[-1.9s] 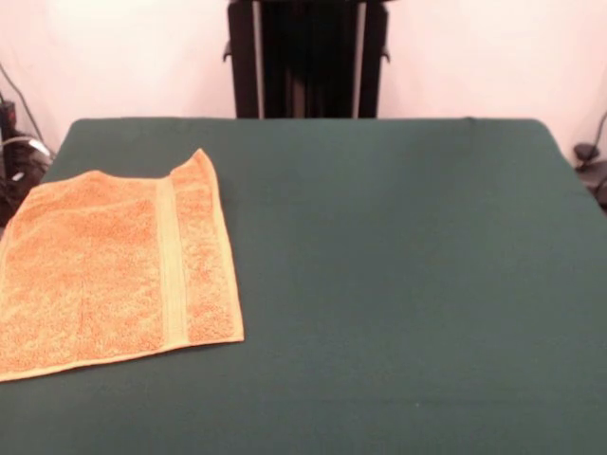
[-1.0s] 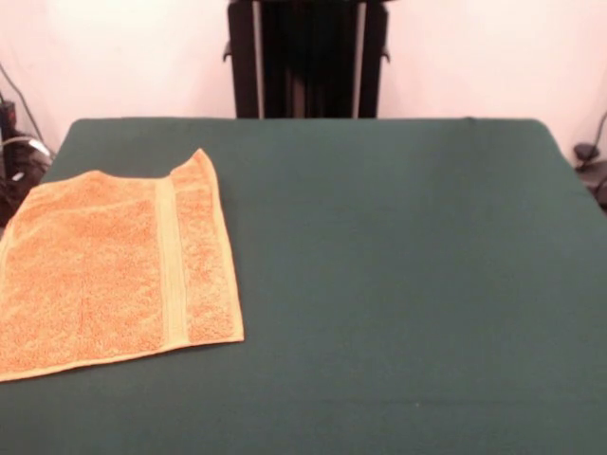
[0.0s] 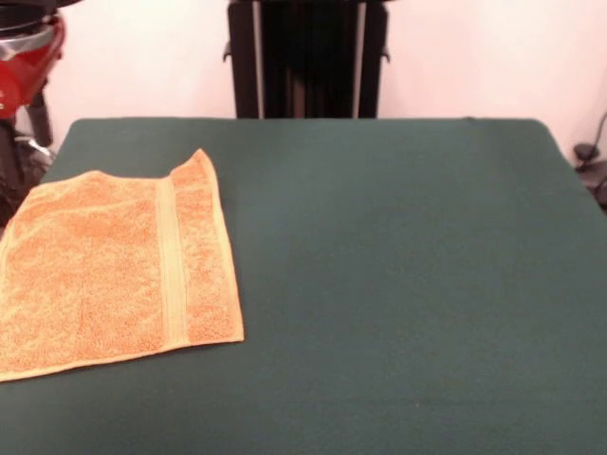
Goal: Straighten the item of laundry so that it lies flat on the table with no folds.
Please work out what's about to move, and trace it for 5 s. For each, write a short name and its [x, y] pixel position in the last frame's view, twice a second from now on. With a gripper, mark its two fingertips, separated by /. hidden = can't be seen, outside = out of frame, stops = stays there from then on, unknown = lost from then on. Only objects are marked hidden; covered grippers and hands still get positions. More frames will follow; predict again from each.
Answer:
gripper: [13, 198]/[33, 167] [78, 201]/[96, 171] [138, 223]/[155, 193] [155, 239]/[176, 210] [145, 301]/[166, 271] [166, 325]/[183, 294] [170, 339]/[187, 309] [179, 342]/[195, 312] [191, 340]/[205, 310] [210, 343]/[222, 313] [215, 343]/[226, 314]

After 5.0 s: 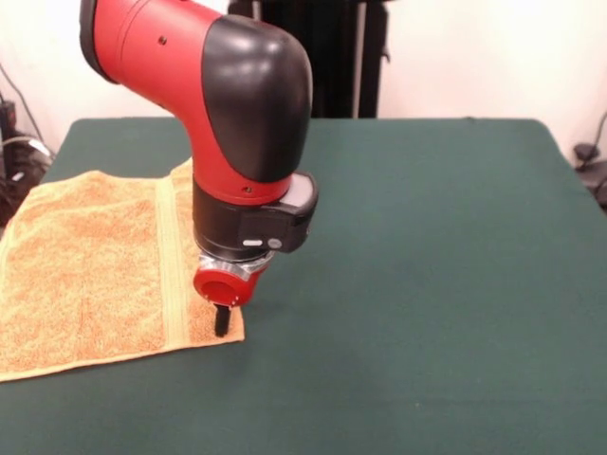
orange towel: [99, 266] [99, 266] [98, 267] [98, 267] [98, 267] [103, 275] [125, 296] [169, 313] [187, 321] stops
gripper: [215, 343]/[226, 314] [211, 344]/[222, 315] [207, 342]/[215, 324] [209, 334]/[209, 334] [211, 334]/[211, 334] [225, 345]/[225, 345] [270, 364]/[270, 364] [332, 380]/[332, 380] [347, 391]/[347, 391] stops

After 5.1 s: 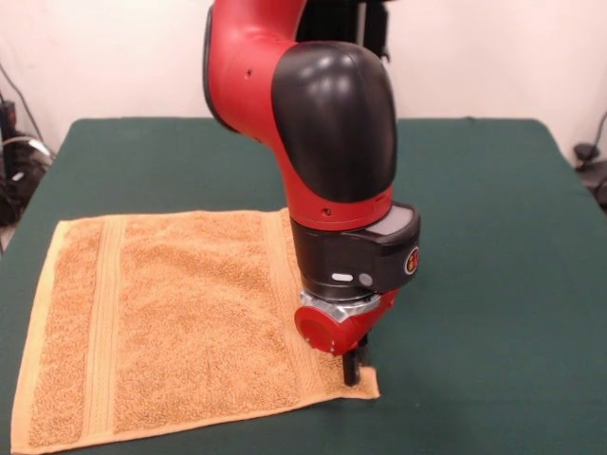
orange towel: [190, 321] [191, 320] [192, 317] [187, 314] [178, 311] [174, 312] [189, 318] stops
gripper: [349, 392]/[349, 392] [348, 390]/[348, 390] [351, 385]/[351, 385] [337, 367]/[337, 367] [305, 342]/[305, 342] [287, 317]/[287, 317] [281, 312]/[286, 300] [276, 316]/[287, 289] [268, 310]/[279, 283] [105, 177]/[122, 153] outside

